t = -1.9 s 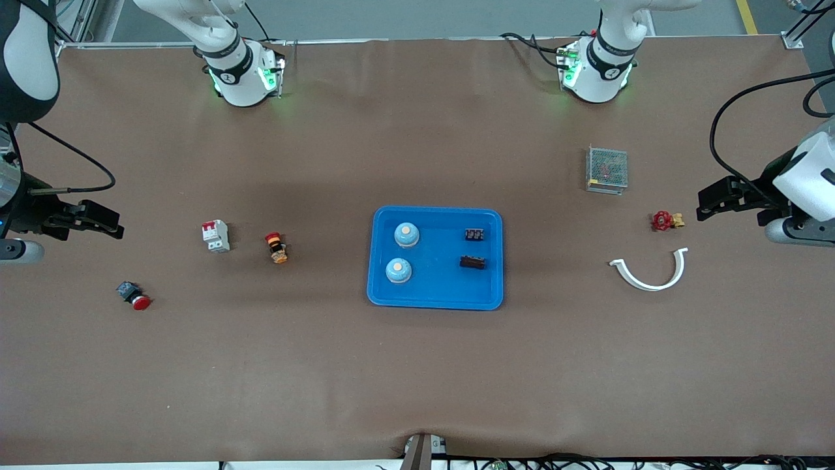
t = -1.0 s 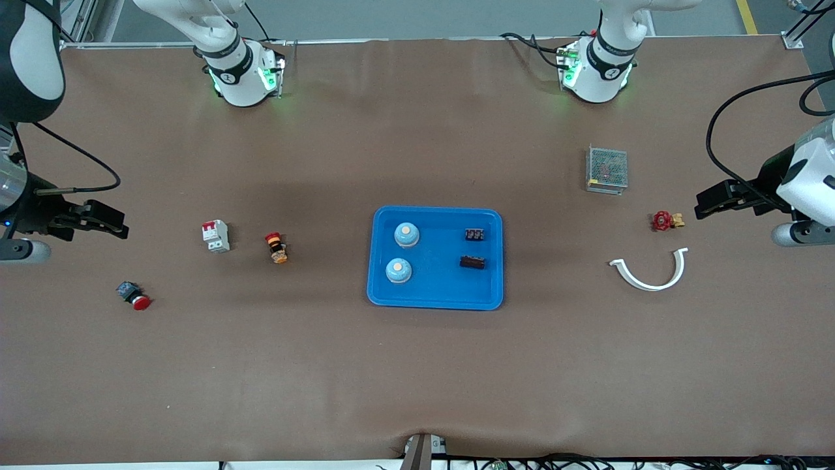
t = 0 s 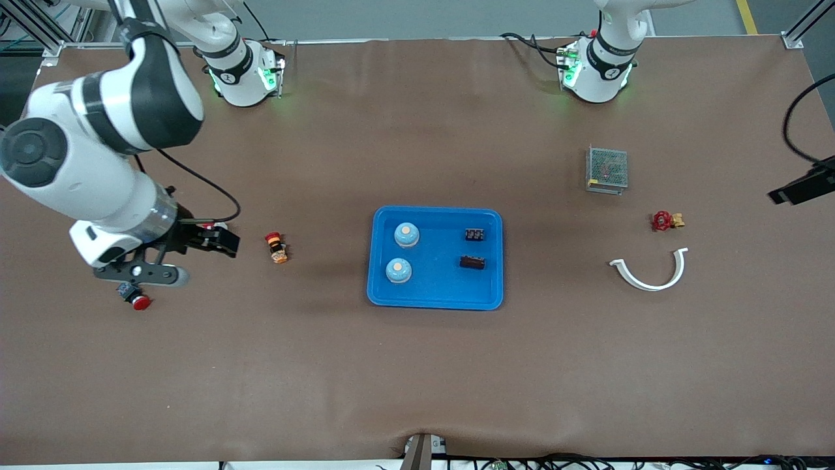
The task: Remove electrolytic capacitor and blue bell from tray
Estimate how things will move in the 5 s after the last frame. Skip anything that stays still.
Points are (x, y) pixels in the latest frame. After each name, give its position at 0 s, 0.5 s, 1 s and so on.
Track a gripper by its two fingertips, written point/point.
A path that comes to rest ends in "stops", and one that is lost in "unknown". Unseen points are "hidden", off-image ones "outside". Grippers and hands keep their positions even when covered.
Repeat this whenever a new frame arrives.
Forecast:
robot's left gripper: (773, 198)/(813, 172) (807, 188)/outside (750, 199)/(772, 162) (638, 191)/(652, 150) (584, 185)/(592, 145) (547, 188)/(553, 152) (532, 191)/(539, 156) (517, 210)/(524, 177) (498, 240)/(501, 206) (484, 239)/(486, 206) (476, 244)/(479, 212)
robot's right gripper: (187, 249)/(233, 253) (248, 255)/(291, 261) (285, 265)/(325, 273) (324, 264)/(362, 274) (350, 263)/(386, 273) (367, 262)/(402, 270) (376, 262)/(410, 269) (379, 267)/(412, 273) stops

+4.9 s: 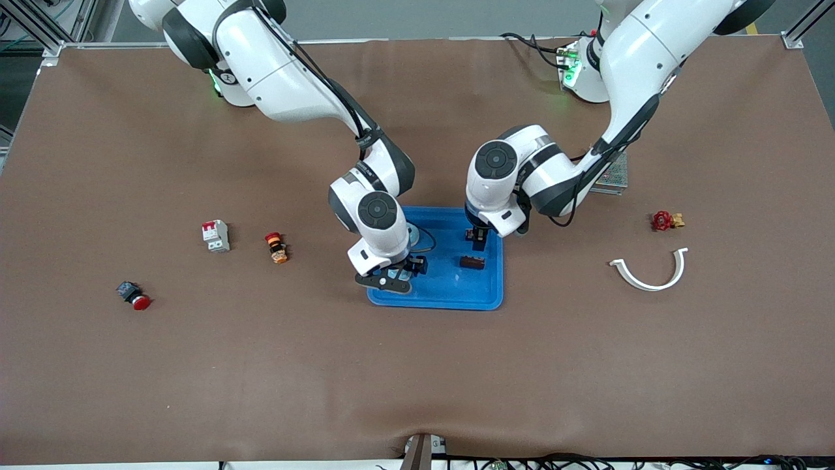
light blue bell: (398, 270) (398, 270) (398, 270) (388, 274) (324, 285) (260, 297) (210, 309) (203, 310) (188, 305) (169, 296) (153, 280)
robot's left gripper: (478, 243)/(481, 211) (474, 247)/(478, 215) (474, 250)/(479, 218) (474, 250)/(479, 219) (473, 249)/(478, 218) (471, 247)/(475, 217) (472, 240)/(473, 227) (479, 248)/(480, 237) (489, 255)/(492, 242) (527, 248)/(534, 236) (592, 256)/(604, 247)
robot's right gripper: (383, 267)/(415, 273) (388, 269)/(411, 274) (388, 271)/(411, 275) (368, 268)/(393, 274) (314, 280)/(343, 282) (241, 300)/(270, 295) (188, 316)/(216, 305) (196, 316)/(221, 305) (171, 311)/(194, 297) (159, 303)/(180, 289) (128, 286)/(149, 270)

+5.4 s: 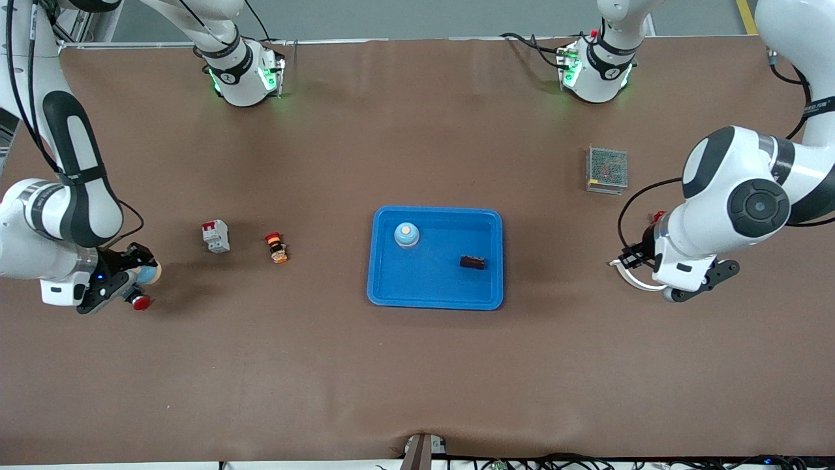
light blue bell: (147, 272) (154, 266) (160, 261) (163, 260) stops
black capacitor with markings: (633, 257) (645, 243) (656, 231) (664, 234) (672, 236) (684, 238) (697, 241) (708, 237) (716, 228) (725, 220) (732, 210)
robot's left gripper: (625, 258)/(638, 251) (645, 245)/(658, 240) (648, 233)/(661, 229) (648, 235)/(661, 231) (664, 239)/(677, 237) (675, 241)/(689, 238) (685, 247)/(699, 245) (700, 243)/(714, 241) (707, 231)/(722, 230) (717, 220)/(732, 220) (729, 208)/(744, 209)
robot's right gripper: (133, 279)/(152, 263) (141, 270)/(160, 255) (146, 267)/(165, 253) (149, 265)/(168, 250) (151, 264)/(170, 250) (151, 266)/(171, 251) (141, 270)/(170, 249) (139, 268)/(176, 250) (231, 241)/(273, 240) (322, 219)/(362, 226) (384, 222)/(419, 231)

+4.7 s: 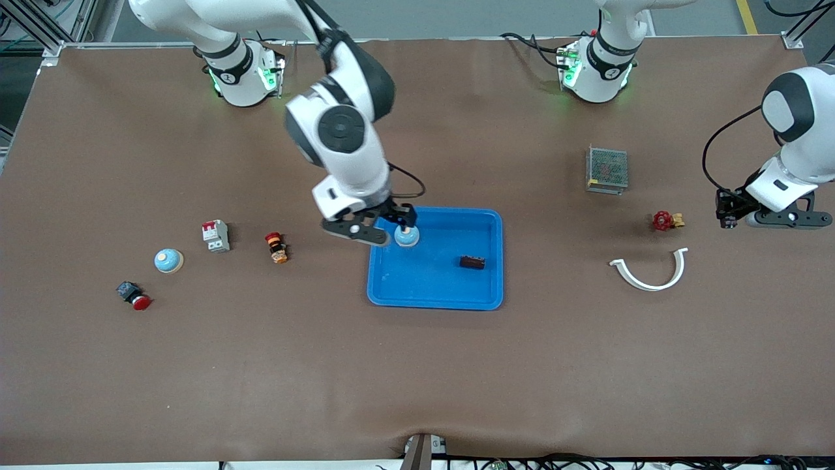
light blue bell: (406, 235) (406, 235) (406, 235) (406, 235) (406, 235) (406, 235) (406, 235) (406, 235) (406, 235) (391, 242) (315, 250)
black capacitor with markings: (727, 215) (737, 205) (717, 202) (688, 201) (663, 201) (641, 215) (643, 233) (646, 245) (646, 250) stops
robot's left gripper: (719, 216)/(734, 217) (730, 205)/(745, 206) (710, 203)/(724, 204) (685, 199)/(699, 200) (658, 201)/(671, 201) (632, 216)/(645, 215) (636, 233)/(649, 233) (644, 246)/(657, 246) stops
robot's right gripper: (363, 218)/(401, 227) (383, 227)/(418, 235) (388, 235)/(422, 241) (390, 234)/(424, 239) (390, 233)/(423, 236) (390, 236)/(423, 238) (390, 236)/(423, 238) (395, 238)/(419, 239) (396, 240)/(419, 242) (373, 243)/(398, 245) (298, 251)/(327, 248)

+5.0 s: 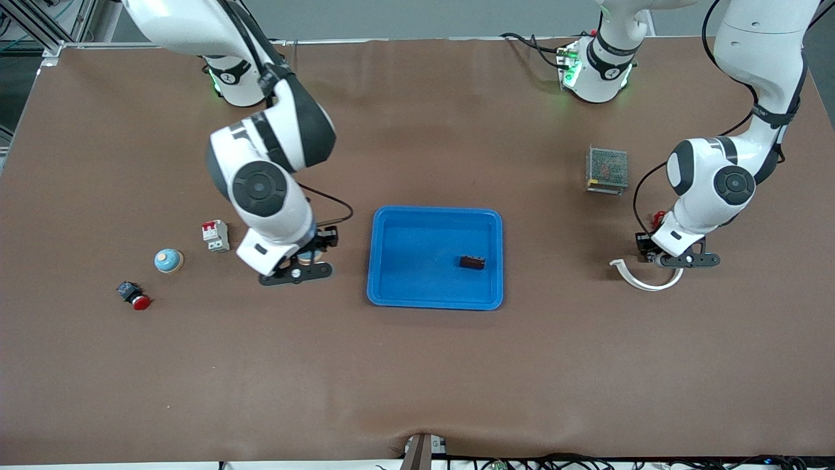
light blue bell: (311, 251) (253, 252) (240, 250) (233, 251) (228, 253) (235, 255) (238, 256) (242, 257) stops
robot's left gripper: (644, 252)/(656, 252) (637, 252)/(664, 252) (640, 253)/(675, 252) (636, 257)/(670, 245) (610, 261)/(634, 237) (581, 258)/(595, 227) (539, 250)/(546, 216) (491, 254)/(496, 220) (487, 274)/(490, 240) (478, 275)/(482, 242) (473, 273)/(478, 241)
robot's right gripper: (295, 252)/(323, 247) (235, 252)/(264, 244) (223, 254)/(250, 245) (218, 259)/(243, 249) (214, 261)/(238, 251) (222, 262)/(245, 252) (227, 263)/(250, 254) (231, 265)/(253, 256) (232, 265)/(254, 256) (234, 266)/(256, 257) (227, 268)/(259, 254)

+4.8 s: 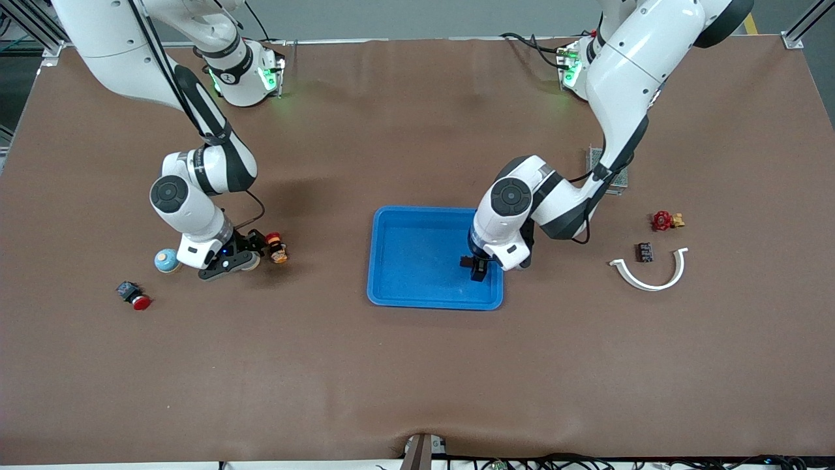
dark brown cylindrical capacitor: (472, 262) (472, 262) (473, 262) (477, 261) (507, 260) (546, 261) (614, 273) (664, 281) (671, 292) (662, 306) (662, 310)
robot's left gripper: (474, 273)/(479, 241) (472, 273)/(478, 242) (474, 269)/(476, 257) (478, 267)/(480, 256) (498, 261)/(503, 250) (544, 263)/(553, 254) (609, 278)/(621, 271) (657, 283)/(671, 281) (666, 294)/(681, 296) (654, 313)/(668, 315) (658, 316)/(671, 318)
robot's right gripper: (229, 267)/(259, 254) (222, 268)/(255, 254) (198, 249)/(236, 237) (173, 212)/(219, 203) (106, 159)/(162, 154) (36, 141)/(95, 142) (13, 155)/(71, 158) (16, 158)/(74, 161) (23, 161)/(78, 162) (18, 160)/(70, 162) (18, 160)/(71, 161)

